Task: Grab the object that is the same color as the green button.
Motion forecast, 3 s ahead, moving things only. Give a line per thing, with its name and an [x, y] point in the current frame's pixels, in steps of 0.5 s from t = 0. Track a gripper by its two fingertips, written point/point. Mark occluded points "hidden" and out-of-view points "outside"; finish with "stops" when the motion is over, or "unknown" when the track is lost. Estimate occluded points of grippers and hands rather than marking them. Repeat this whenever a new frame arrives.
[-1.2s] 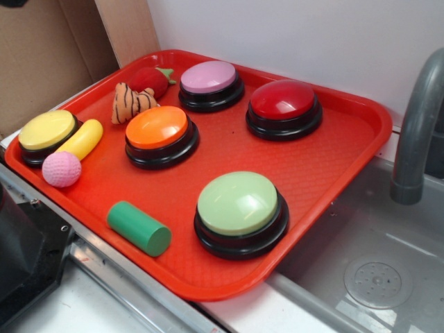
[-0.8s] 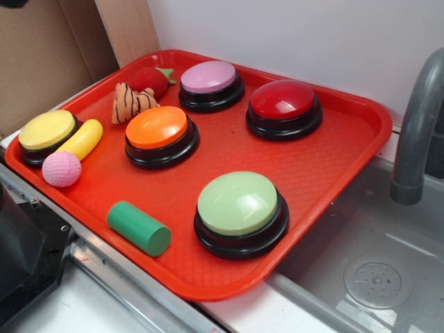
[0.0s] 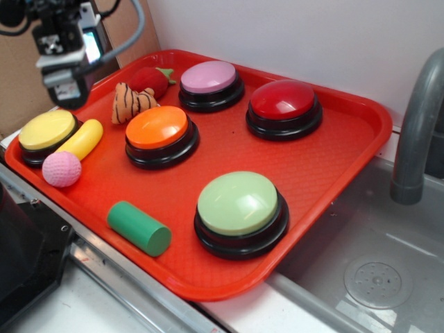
green cylinder block: [139, 228] [139, 228] [139, 228] [156, 216] [167, 205] [156, 178] [134, 128]
robot's right gripper: [103, 67]/[94, 96] [143, 125]/[112, 160] [164, 181]/[126, 215] [188, 203]/[148, 238] [198, 204]/[169, 231] [187, 196]/[162, 221] [155, 132]/[155, 155]

